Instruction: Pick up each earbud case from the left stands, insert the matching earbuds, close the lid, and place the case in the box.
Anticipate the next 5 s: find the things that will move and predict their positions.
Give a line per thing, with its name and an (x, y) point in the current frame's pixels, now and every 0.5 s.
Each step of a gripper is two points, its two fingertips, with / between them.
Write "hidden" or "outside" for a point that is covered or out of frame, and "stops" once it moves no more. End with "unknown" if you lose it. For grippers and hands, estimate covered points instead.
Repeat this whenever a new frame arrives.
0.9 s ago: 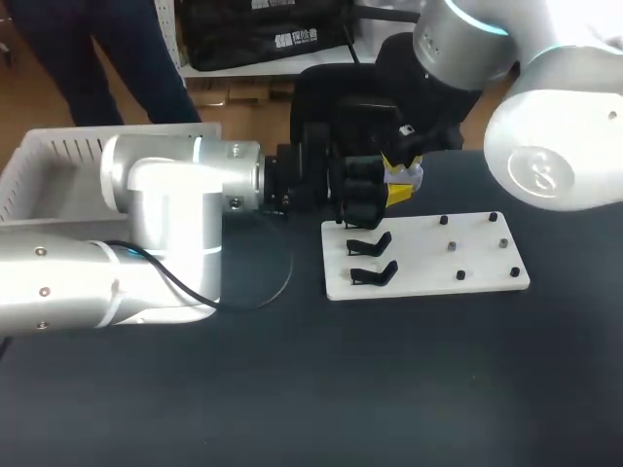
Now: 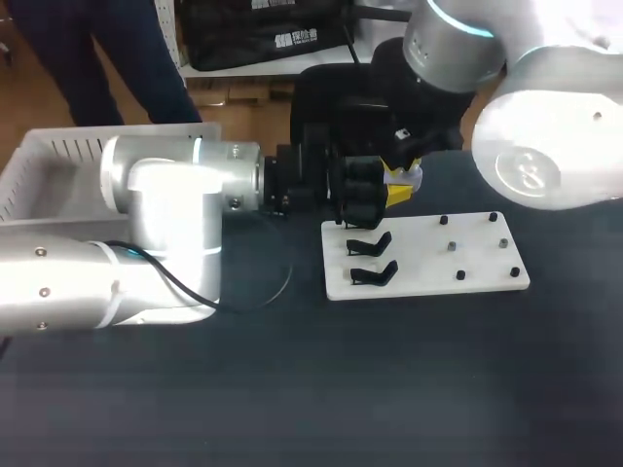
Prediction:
lavender earbud case: (403, 172) (403, 172) (403, 172) (403, 172) (404, 173) (396, 168) (377, 154) (254, 128) (181, 146) (141, 178) (155, 205)
robot's left gripper: (407, 178)/(409, 189) (408, 177)/(410, 188) (408, 177)/(410, 188) (408, 177)/(410, 188) (408, 177)/(410, 188) (408, 177)/(410, 188) (391, 161)/(394, 172) (252, 124)/(256, 135) (137, 156)/(143, 166) (140, 173)/(145, 182) (142, 168)/(154, 189)
robot's right gripper: (397, 172)/(406, 168) (392, 173)/(408, 166) (385, 157)/(404, 148) (390, 126)/(410, 122) (393, 148)/(413, 144) (395, 160)/(417, 156) (423, 128)/(465, 132) (413, 143)/(479, 154) (381, 144)/(448, 156) (368, 139)/(435, 151) (366, 134)/(433, 148)

